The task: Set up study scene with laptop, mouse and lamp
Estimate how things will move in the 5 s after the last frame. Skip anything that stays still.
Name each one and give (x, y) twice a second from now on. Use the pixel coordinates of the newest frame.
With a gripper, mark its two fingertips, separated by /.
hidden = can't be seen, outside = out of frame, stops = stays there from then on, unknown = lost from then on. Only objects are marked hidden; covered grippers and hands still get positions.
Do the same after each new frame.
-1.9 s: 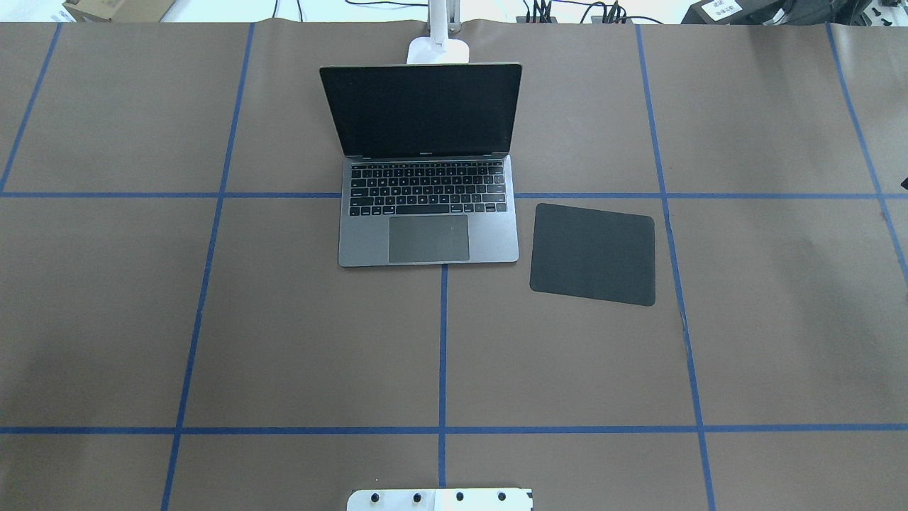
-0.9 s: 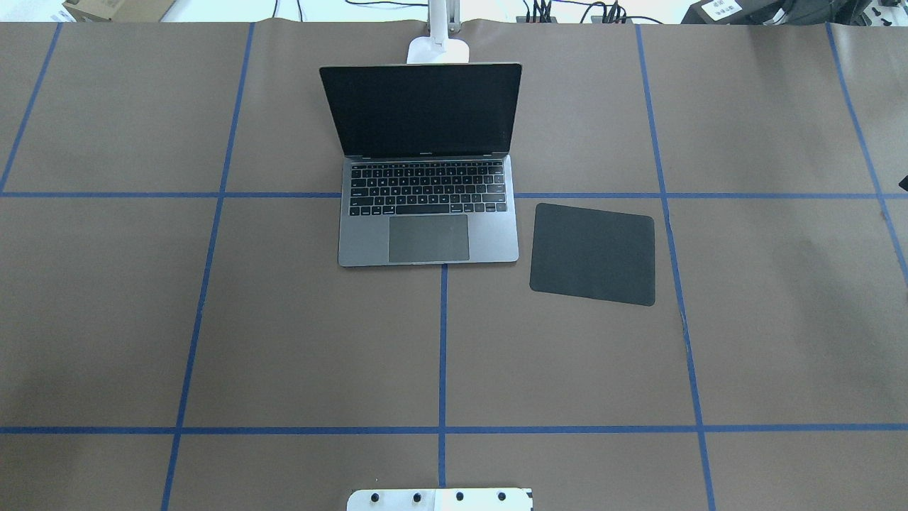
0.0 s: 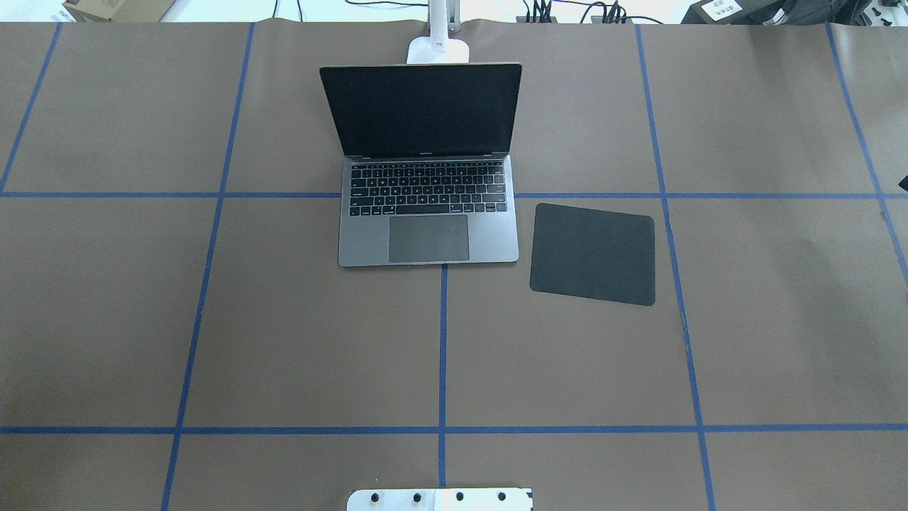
white computer mouse: hidden hidden hidden hidden (11, 477) (71, 434) (183, 368) (286, 317) (380, 281) (464, 251) (538, 226)
robot's left gripper: outside outside outside outside outside/(11, 500) (63, 430)/(93, 434) (167, 365)/(198, 370) (285, 306)/(319, 312) (370, 273)/(405, 278) (462, 236)/(498, 238) (525, 217)/(560, 218)
robot's right gripper: (906, 186)/outside (905, 185)/outside (900, 181)/outside (898, 181)/outside (897, 182)/outside (893, 184)/outside (892, 184)/outside (890, 184)/outside (886, 182)/outside (883, 177)/outside (879, 173)/outside

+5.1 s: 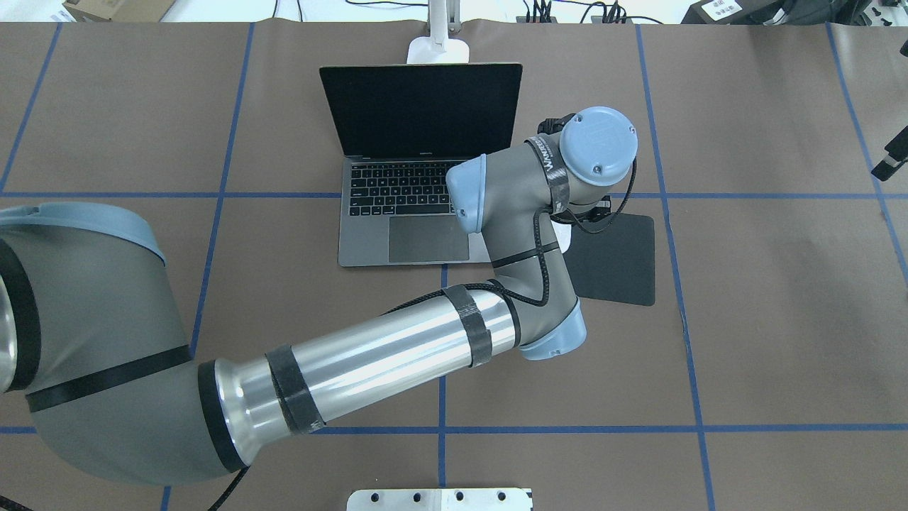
white computer mouse: (559, 219) hidden hidden (582, 247) stops
robot's left gripper: (534, 216)/(568, 218) (556, 223)/(590, 225) (567, 241)/(602, 241) (567, 244)/(604, 242) (564, 245)/(610, 242) (566, 229)/(620, 226) (471, 209)/(527, 210) (284, 196)/(341, 207) (91, 161)/(146, 180) outside outside
robot's right gripper: (878, 173)/outside (872, 171)/(905, 160) (871, 172)/(904, 160) (871, 172)/(904, 161) (866, 171)/(900, 161) (862, 166)/(895, 156) (856, 157)/(888, 145) (850, 143)/(886, 130) (858, 133)/(896, 118) (891, 130)/outside outside

